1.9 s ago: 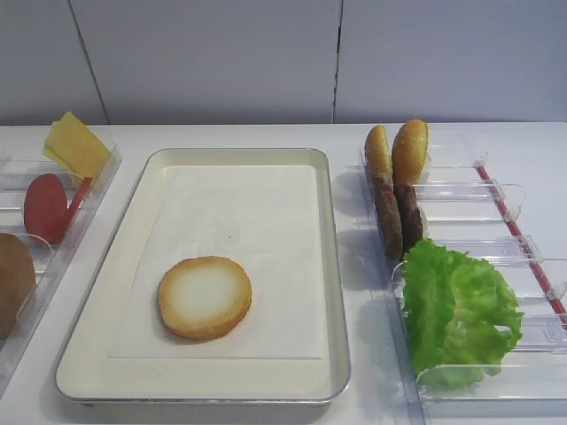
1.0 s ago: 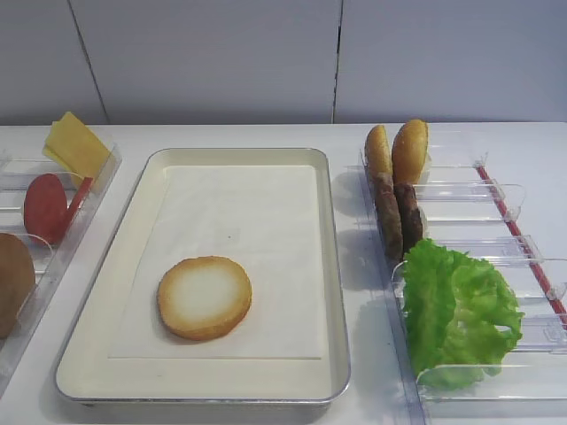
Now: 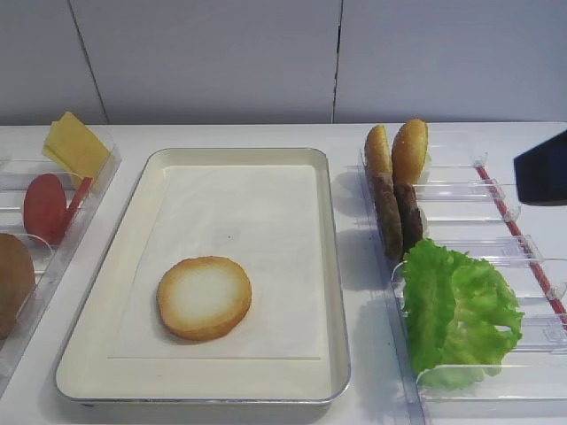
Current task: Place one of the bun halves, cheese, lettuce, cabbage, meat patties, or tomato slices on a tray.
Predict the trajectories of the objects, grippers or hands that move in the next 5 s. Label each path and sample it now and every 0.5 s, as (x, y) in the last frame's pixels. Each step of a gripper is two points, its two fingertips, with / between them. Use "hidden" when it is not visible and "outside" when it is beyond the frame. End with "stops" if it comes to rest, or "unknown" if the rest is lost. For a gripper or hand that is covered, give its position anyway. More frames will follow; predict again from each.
round green lettuce leaf: (429, 307) (429, 307) (429, 307) (429, 307) (429, 307) (429, 307) (432, 307) (427, 288) (400, 241) (317, 219) (223, 248)
robot's right gripper: (541, 182)/outside (446, 214)/(494, 243) (429, 248)/(478, 258) (413, 252)/(460, 260) (411, 270)/(450, 277) (407, 271)/(443, 276) (417, 273)/(433, 275) (425, 276)/(429, 277) (401, 190)/(405, 191) (312, 186)/(316, 187) (223, 234)/(228, 235)

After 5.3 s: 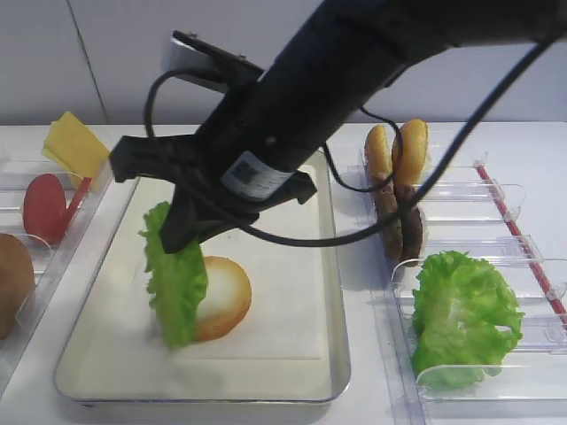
round green lettuce leaf: (175, 274) (175, 286) (175, 297) (185, 297) (191, 297) (194, 298) stops
robot's right gripper: (167, 244)/(172, 244) (135, 259)/(140, 259) (188, 266)/(192, 266) (206, 267)/(210, 266) (185, 275)/(222, 265) (185, 278)/(244, 256) (203, 226)/(258, 196) (217, 163)/(270, 135) (247, 44)/(312, 16) (373, 33)/outside (536, 85)/outside

